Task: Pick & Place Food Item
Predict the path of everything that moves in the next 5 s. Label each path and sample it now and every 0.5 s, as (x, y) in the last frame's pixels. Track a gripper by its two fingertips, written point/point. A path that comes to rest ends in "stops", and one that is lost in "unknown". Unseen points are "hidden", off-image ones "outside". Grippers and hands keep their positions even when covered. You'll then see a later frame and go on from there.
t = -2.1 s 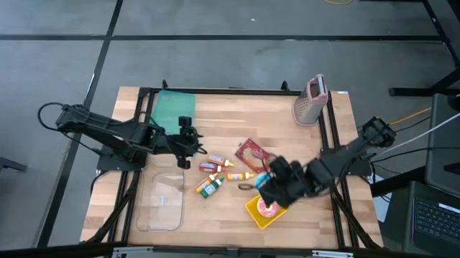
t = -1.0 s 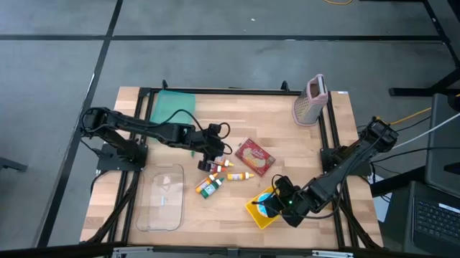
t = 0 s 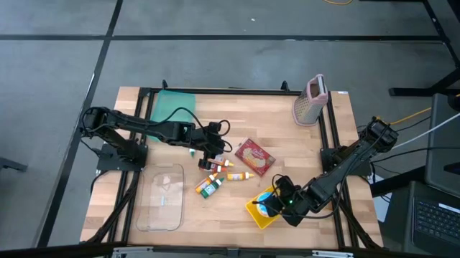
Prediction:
robot's left gripper: (225, 146)/(224, 152) (228, 145)/(226, 151) (230, 139)/(229, 146) (220, 121)/(219, 128) (213, 130)/(213, 135) stops
robot's right gripper: (267, 202)/(274, 199) (269, 202)/(277, 198) (269, 192)/(277, 187) (271, 149)/(281, 144) (271, 161)/(280, 157) (273, 164)/(282, 162) (272, 166)/(281, 165) (270, 164)/(278, 164) (269, 158)/(276, 158) (262, 160)/(269, 160) (264, 160)/(265, 160)

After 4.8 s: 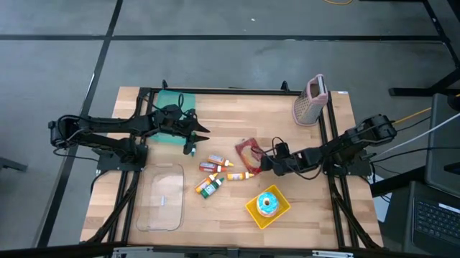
red food box: (252, 156) (249, 148) (245, 133) (241, 127) (238, 126) (237, 127) (237, 127) (234, 124) (210, 111) (201, 112) (196, 116)
robot's left gripper: (210, 133)/(210, 138) (212, 129)/(211, 135) (213, 120)/(214, 126) (214, 121)/(214, 128) (221, 121)/(220, 125) (228, 123)/(226, 127) (231, 118)/(230, 122) (226, 116)/(226, 116) (198, 107)/(198, 107) (186, 107)/(187, 107) (191, 128)/(191, 129)
robot's right gripper: (265, 161)/(267, 161) (260, 153)/(261, 153) (256, 132)/(256, 132) (256, 132)/(256, 132) (252, 131)/(252, 131) (251, 132)/(251, 132) (250, 133)/(250, 133) (250, 133)/(250, 133) (251, 131)/(255, 127) (250, 132)/(255, 128) (249, 138)/(253, 133)

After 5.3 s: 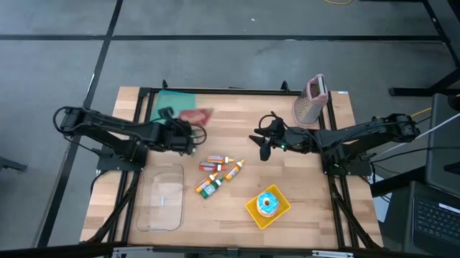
red food box: (193, 118) (176, 115) (171, 115) (170, 117) stops
robot's left gripper: (181, 120)/(181, 121) (165, 126)/(165, 127) (161, 128)/(161, 128) (161, 125)/(161, 125) (159, 121)/(165, 124) (162, 116)/(170, 120) (221, 108)/(227, 117) (225, 134)/(231, 142) (218, 146)/(222, 155) (220, 145)/(221, 155) (226, 150)/(227, 160)
robot's right gripper: (249, 136)/(253, 130) (249, 136)/(253, 130) (247, 141)/(249, 134) (246, 150)/(246, 143) (247, 152)/(247, 144) stops

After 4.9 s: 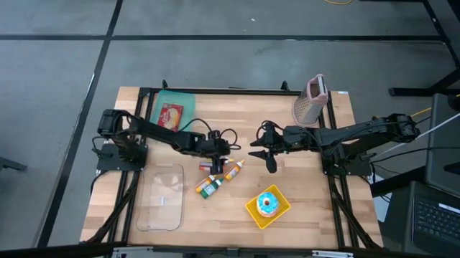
yellow paint bottle: (219, 159) (219, 159) hidden hidden hidden hidden (206, 150) (193, 161) (177, 174) (180, 182) (174, 189)
robot's left gripper: (227, 150)/(228, 159) (231, 153)/(231, 162) (229, 156)/(228, 165) (228, 158)/(228, 163) (231, 158)/(231, 164) (233, 150)/(233, 156) (224, 145)/(225, 151) (200, 156)/(201, 163) (182, 168)/(185, 174) (185, 177)/(188, 183) (184, 178)/(188, 187)

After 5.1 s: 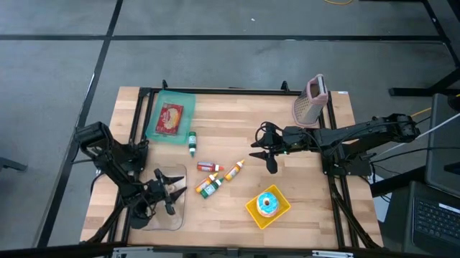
red paint bottle: (210, 167) (210, 167) (210, 167) (210, 167) (210, 167) (210, 167) (209, 167) (209, 167) hidden (197, 156) (182, 181)
robot's left gripper: (184, 179)/(188, 188) (184, 170)/(188, 179) (191, 147)/(195, 156) (219, 153)/(219, 159) (220, 163)/(219, 170) (219, 163)/(218, 170) (219, 166)/(218, 172) (219, 166)/(219, 170) (225, 149)/(225, 154) (199, 147)/(203, 152) (193, 170)/(196, 176)

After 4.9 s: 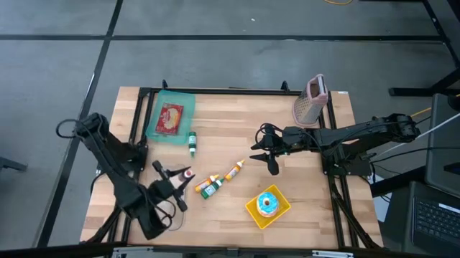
yellow paint bottle: hidden hidden (181, 192) (179, 189) (175, 184) (174, 181) (178, 178) (183, 171) (185, 167) stops
red paint bottle: (182, 178) (182, 192) (181, 206) (179, 210) (177, 206) (177, 193) (177, 180) (178, 173) (178, 174) (177, 181) (175, 187)
clear plastic container: (162, 197) (165, 197) (168, 196) (165, 189) (163, 183) (162, 183) (167, 180) (172, 177) stops
robot's left gripper: (192, 168)/(195, 174) (188, 189)/(191, 195) (187, 204)/(189, 210) (184, 206)/(186, 212) (183, 201)/(184, 207) (181, 187)/(183, 193) (182, 172)/(184, 177) (184, 165)/(187, 170) (185, 159)/(188, 163) (183, 166)/(185, 171) (181, 170)/(185, 179)

